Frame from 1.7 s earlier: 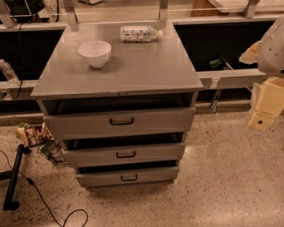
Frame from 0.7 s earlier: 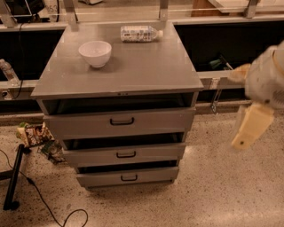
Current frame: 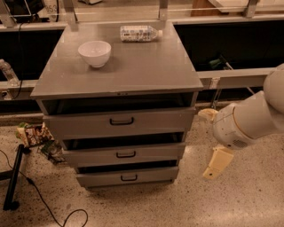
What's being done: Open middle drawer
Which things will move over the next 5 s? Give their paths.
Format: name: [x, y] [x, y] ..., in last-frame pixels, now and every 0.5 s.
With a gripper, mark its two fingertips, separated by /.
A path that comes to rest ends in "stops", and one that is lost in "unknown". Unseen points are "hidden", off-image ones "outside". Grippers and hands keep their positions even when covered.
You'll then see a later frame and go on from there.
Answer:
robot gripper: [198, 113]/[207, 178] [196, 120]/[202, 183] [183, 130]/[191, 189] [171, 138]/[180, 194] [171, 139]/[180, 194] [160, 143]/[169, 193] [150, 147]/[158, 192] [142, 148]/[152, 189] [143, 144]/[153, 183] [146, 138]/[155, 177] [146, 142]/[150, 168]

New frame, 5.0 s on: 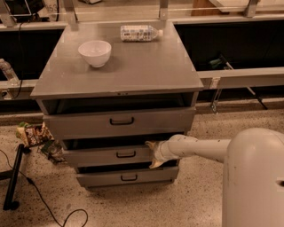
gray drawer with black handle: [124, 150] [125, 152] [125, 154] [125, 155] [125, 156] [125, 156] [125, 156] [125, 156] [125, 156] [125, 156] [125, 158]
robot gripper: [146, 142]/[150, 168] [147, 145]/[149, 159] [148, 148]/[150, 158] [152, 154]/[153, 160] [151, 157]/[155, 168] [149, 153]/[160, 180] [149, 147]/[165, 185] [148, 147]/[165, 186] [145, 149]/[160, 187] [144, 151]/[155, 181] [146, 156]/[153, 177]

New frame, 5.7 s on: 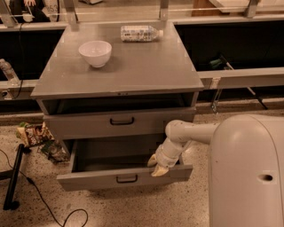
gray drawer with black handle: [125, 163] [125, 165] [125, 168] [125, 168] [125, 168] [125, 168] [125, 168] [125, 168] [125, 170] [125, 171] [125, 173]
robot gripper: [148, 166]/[152, 175] [149, 171]/[153, 181] [150, 176]/[154, 187] [148, 166]/[157, 190] [149, 160]/[158, 186] [152, 160]/[156, 174] [155, 161]/[156, 163] [152, 168]/[153, 170] [152, 174]/[153, 176] [153, 179]/[154, 182] [154, 184]/[155, 187]

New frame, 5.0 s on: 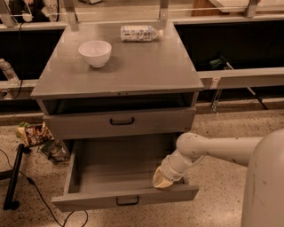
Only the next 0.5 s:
robot gripper: [154, 184]/[155, 187] [159, 174]/[161, 177]

